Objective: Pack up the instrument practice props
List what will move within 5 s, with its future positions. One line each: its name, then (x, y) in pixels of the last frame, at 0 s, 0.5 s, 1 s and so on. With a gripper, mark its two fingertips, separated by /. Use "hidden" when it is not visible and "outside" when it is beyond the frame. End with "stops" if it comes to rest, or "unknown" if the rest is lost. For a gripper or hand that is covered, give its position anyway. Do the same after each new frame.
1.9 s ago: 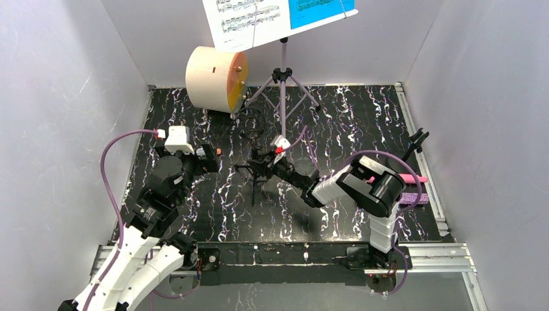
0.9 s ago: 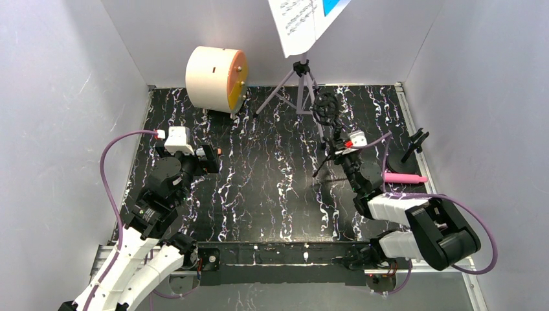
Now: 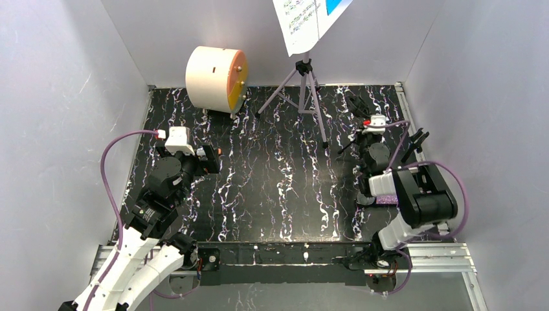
black tripod microphone stand with ring mount: (364, 127) (372, 116) (388, 109) stops
lilac tripod music stand: (305, 62) (305, 62) (305, 62) (305, 62) (305, 62) (305, 62) (305, 62) (306, 62) (304, 66) (292, 74) (281, 79)
white sheet of music: (298, 21) (298, 21) (298, 21) (298, 21) (298, 21) (298, 21) (298, 21) (296, 22) (285, 26) (261, 35) (247, 40)
blue sheet of music: (333, 6) (333, 6) (333, 6) (333, 6) (333, 6) (333, 6) (333, 6) (335, 7) (338, 11) (335, 20) (324, 24)
robot's left gripper: (190, 148)/(217, 147) (191, 148)/(218, 147) (193, 148)/(220, 147) (193, 147)/(220, 147) (192, 147)/(219, 147) (191, 147)/(218, 147) (192, 148)/(219, 147) (194, 148)/(221, 148) (196, 148)/(223, 148) (199, 148)/(225, 149) (201, 147)/(227, 148)
robot's right gripper: (363, 119)/(369, 120) (378, 112)/(384, 113) (391, 107)/(396, 109) (384, 110)/(397, 115) (378, 110)/(401, 118) (344, 122)/(367, 125) (313, 109)/(333, 105) (309, 113)/(318, 111) (308, 127)/(311, 126) (286, 150)/(290, 148) (280, 157)/(295, 153)

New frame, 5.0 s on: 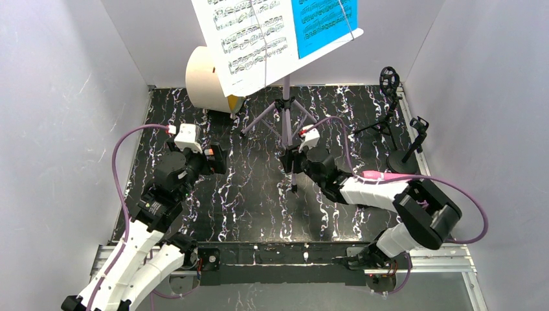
lilac tripod music stand: (281, 79) (281, 79) (281, 79) (291, 81) (307, 83) (317, 84) stops
white sheet of music: (247, 40) (247, 40) (247, 40) (259, 43) (276, 45) (285, 45) stops
blue sheet of music: (324, 24) (324, 24) (324, 24) (335, 26) (355, 28) (368, 30) stops
robot's left gripper: (201, 147)/(227, 148) (204, 143)/(228, 142) (209, 144)/(231, 142) (209, 145)/(232, 144) (213, 146)/(235, 146) (214, 118)/(235, 121) (233, 98)/(244, 103) (243, 84)/(249, 87) (262, 86)/(265, 91) (267, 88)/(269, 92) (271, 80)/(273, 83)
robot's right gripper: (280, 157)/(294, 153) (279, 162)/(299, 154) (276, 126)/(298, 120) (286, 124)/(290, 123) (309, 132)/(312, 132) (306, 139)/(325, 137) (308, 124)/(326, 115) (289, 100)/(303, 90) (285, 71)/(301, 63) (287, 59)/(299, 53) (291, 53)/(295, 51)

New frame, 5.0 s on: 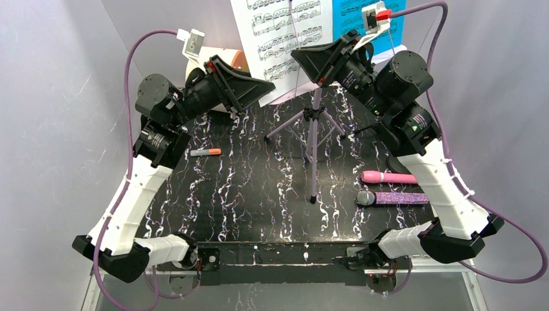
white sheet of music: (284, 46) (279, 48) (267, 48) (243, 49) (206, 54) (191, 73) (216, 94) (199, 105) (176, 126) (159, 159) (162, 179)
robot's left gripper: (270, 80)/(273, 83) (269, 75)/(269, 75) (255, 75)/(255, 75) (230, 80)/(230, 80) (198, 92)/(198, 92) (198, 118)/(198, 118) (199, 132)/(199, 132) (187, 135)/(187, 135) (176, 149)/(176, 149) (174, 172)/(174, 172) (175, 194)/(175, 194)
robot's right gripper: (291, 53)/(295, 51) (296, 54)/(298, 53) (299, 53)/(301, 52) (300, 53)/(302, 53) (301, 53)/(302, 53) (293, 64)/(310, 54) (306, 86)/(330, 68) (336, 107)/(361, 91) (357, 128)/(382, 114) (352, 136)/(378, 124) (350, 137)/(375, 126)

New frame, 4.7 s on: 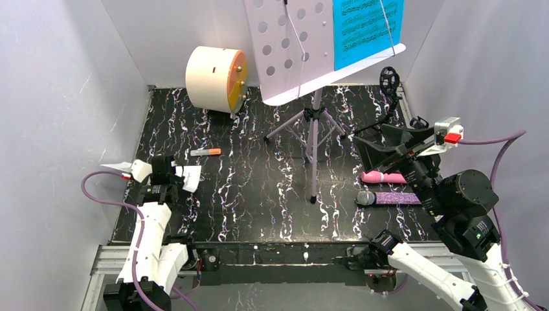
lilac tripod music stand: (318, 84) (318, 84) (318, 84) (318, 84) (318, 84) (318, 84) (318, 84) (307, 84) (295, 84) (286, 83) (289, 84)
white sheet of music: (155, 173) (168, 185) (169, 191) stops
blue sheet of music: (368, 30) (368, 30) (368, 30) (368, 30) (368, 30) (368, 30) (368, 30) (357, 32) (343, 34) (330, 34) (336, 35)
robot's left gripper: (176, 184)/(176, 184) (178, 205)/(178, 204) (176, 217)/(180, 203) (166, 204)/(178, 180) (186, 160)/(211, 154) (186, 163)/(212, 165) (193, 164)/(218, 169) (194, 165)/(219, 170) (194, 165)/(219, 171) (193, 165)/(218, 171) (206, 166)/(229, 171)
robot's right gripper: (352, 136)/(377, 125) (346, 137)/(371, 126) (341, 136)/(366, 126) (336, 137)/(362, 129) (311, 151)/(335, 143) (317, 119)/(339, 112) (305, 105)/(320, 97) (302, 99)/(307, 96) (286, 101)/(292, 99) (284, 91)/(291, 91) (286, 99)/(297, 98)

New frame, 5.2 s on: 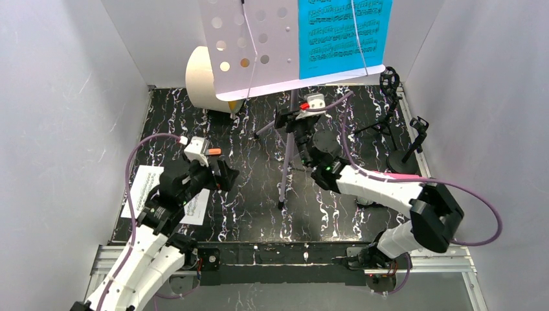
blue sheet of music: (343, 36) (343, 36) (343, 36) (342, 37) (340, 40) (332, 44) (318, 44) (319, 44) (315, 47) stops
robot's left gripper: (218, 166)/(239, 170) (243, 164)/(262, 164) (267, 169)/(287, 172) (276, 171)/(285, 174) (269, 159)/(273, 160) (260, 143)/(263, 144) (255, 137)/(258, 138) (254, 135)/(257, 136) (245, 137)/(260, 139) (236, 127)/(256, 126) (231, 100)/(252, 106)
robot's right gripper: (277, 101)/(301, 97) (302, 121)/(324, 110) (310, 134)/(325, 120) (305, 138)/(312, 128) (309, 141)/(311, 137) (300, 142)/(303, 140) (294, 138)/(297, 136) (293, 138)/(296, 136) (288, 146)/(297, 141) (299, 141)/(319, 134) (320, 123)/(341, 113)

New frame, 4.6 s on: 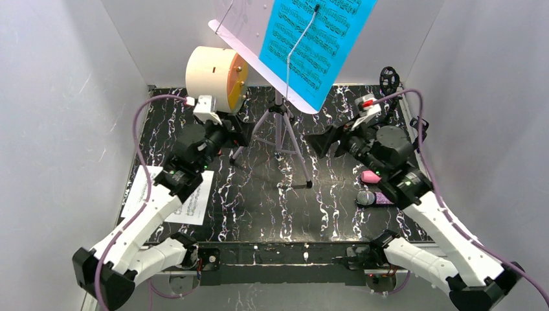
blue sheet of music: (315, 47) (315, 47) (315, 47) (315, 47) (318, 47) (326, 50) (343, 51) (361, 53) (393, 59) (399, 79) (380, 123)
robot's left gripper: (233, 122)/(254, 122) (236, 90)/(255, 98) (267, 59)/(282, 65) (289, 49)/(298, 54) (305, 54)/(307, 55) (308, 58)/(308, 58) (309, 57)/(309, 57) (307, 55)/(307, 55) (307, 55)/(307, 55) (294, 52)/(310, 62) (273, 60)/(296, 76)
robot's right gripper: (305, 135)/(325, 128) (323, 117)/(344, 107) (311, 87)/(333, 77) (319, 67)/(342, 59) (324, 62)/(349, 58) (335, 68)/(347, 65) (341, 71)/(345, 70) (362, 79)/(362, 79) (387, 98)/(387, 98) (393, 126)/(393, 126) (370, 140)/(370, 140)

